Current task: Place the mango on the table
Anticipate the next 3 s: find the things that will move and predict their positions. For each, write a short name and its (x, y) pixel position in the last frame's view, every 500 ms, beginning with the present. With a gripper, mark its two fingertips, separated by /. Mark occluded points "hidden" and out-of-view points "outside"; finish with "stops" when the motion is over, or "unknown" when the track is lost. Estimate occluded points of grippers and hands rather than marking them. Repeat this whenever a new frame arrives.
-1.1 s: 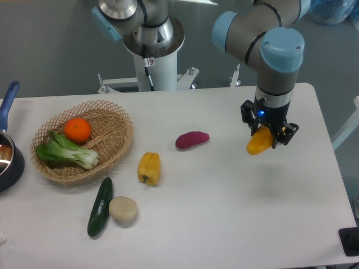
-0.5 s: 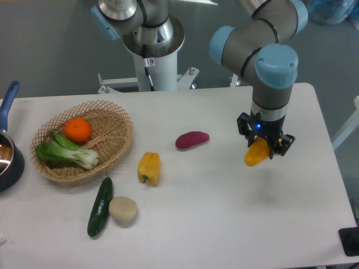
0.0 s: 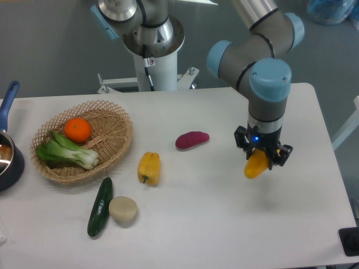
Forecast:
yellow mango: (256, 164) (252, 180) (250, 186) (253, 192) (259, 208) (260, 214) (260, 214)
gripper: (269, 165)/(253, 158) (263, 182)/(246, 177) (261, 190)/(233, 179) (259, 194)/(229, 183) (271, 180)/(239, 172) (284, 158)/(253, 147) (287, 144)/(258, 132)

